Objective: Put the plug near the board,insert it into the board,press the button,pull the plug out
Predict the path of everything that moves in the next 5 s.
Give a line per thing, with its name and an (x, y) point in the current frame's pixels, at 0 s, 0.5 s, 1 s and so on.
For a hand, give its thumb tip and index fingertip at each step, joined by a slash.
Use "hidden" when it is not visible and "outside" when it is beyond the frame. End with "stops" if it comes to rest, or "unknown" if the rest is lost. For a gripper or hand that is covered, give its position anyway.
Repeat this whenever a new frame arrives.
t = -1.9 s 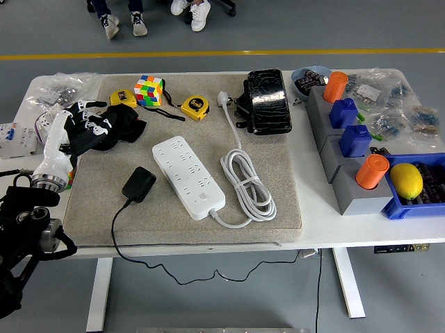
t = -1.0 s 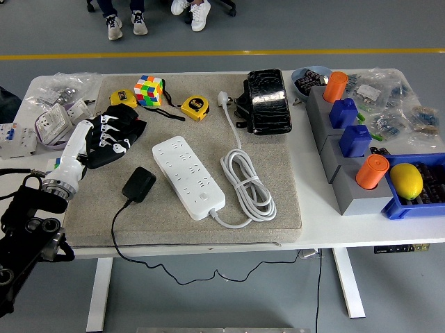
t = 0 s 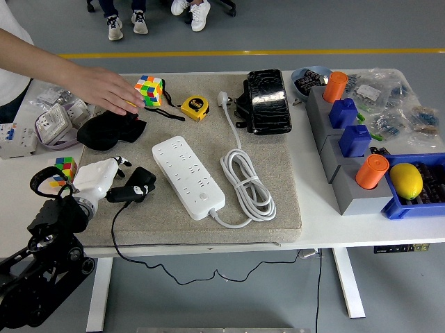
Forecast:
black power plug: (139, 185) (140, 185) (147, 176) (172, 175) (171, 175) (166, 176) (164, 178) stops
left robot hand: (154, 187)/(131, 165) (157, 186)/(137, 169) (162, 178)/(147, 155) (184, 180)/(175, 154) (184, 179)/(175, 154) (178, 180)/(170, 156) (175, 183)/(167, 159) (175, 183)/(168, 160) (175, 185)/(169, 160) (178, 182)/(170, 149) (175, 198)/(165, 164)
human hand on the right: (122, 86)/(143, 98) (149, 127)/(175, 142) stops

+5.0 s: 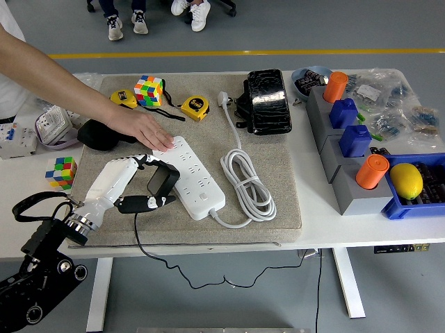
left robot hand: (175, 198)/(165, 164) (177, 198)/(168, 166) (188, 196)/(178, 164) (196, 194)/(187, 166) (214, 208)/(209, 182) (211, 221)/(217, 190) (197, 230)/(209, 196) (195, 232)/(208, 198) (193, 232)/(207, 198) (200, 197)/(207, 172) (192, 155)/(186, 140)

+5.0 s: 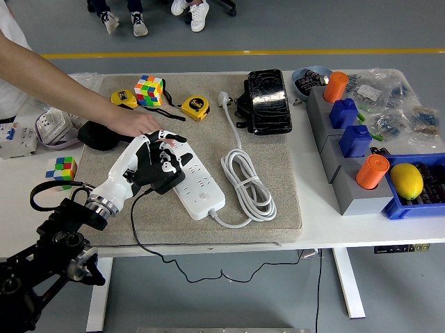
left robot hand: (192, 155)/(186, 140) (165, 129)/(159, 121) (163, 128)/(158, 121) (175, 141)/(171, 130) (211, 193)/(213, 167) (201, 217)/(210, 185) (194, 232)/(207, 195) (194, 233)/(206, 196) (199, 203)/(203, 175) (193, 170)/(186, 151) (182, 172)/(170, 150)

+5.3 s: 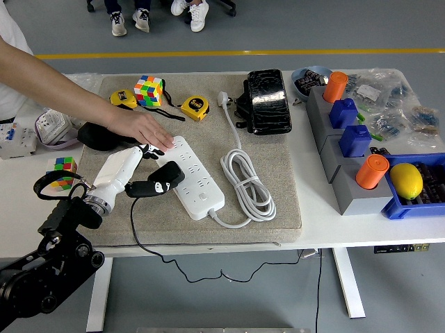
black power plug: (166, 178) (166, 178) (165, 175) (145, 169) (138, 174) (136, 180) stops
left robot hand: (177, 184)/(164, 154) (175, 191)/(165, 164) (172, 187)/(165, 162) (153, 181)/(145, 156) (150, 180)/(135, 149) (148, 173)/(128, 141) (129, 143)/(115, 128) (102, 124)/(95, 118) (97, 120)/(90, 113) (93, 116)/(87, 109) (93, 114)/(87, 107)
human hand on the right: (148, 126)/(174, 142) (148, 126)/(174, 142) (149, 126)/(175, 142) (38, 69)/(44, 82) outside outside outside outside outside outside outside

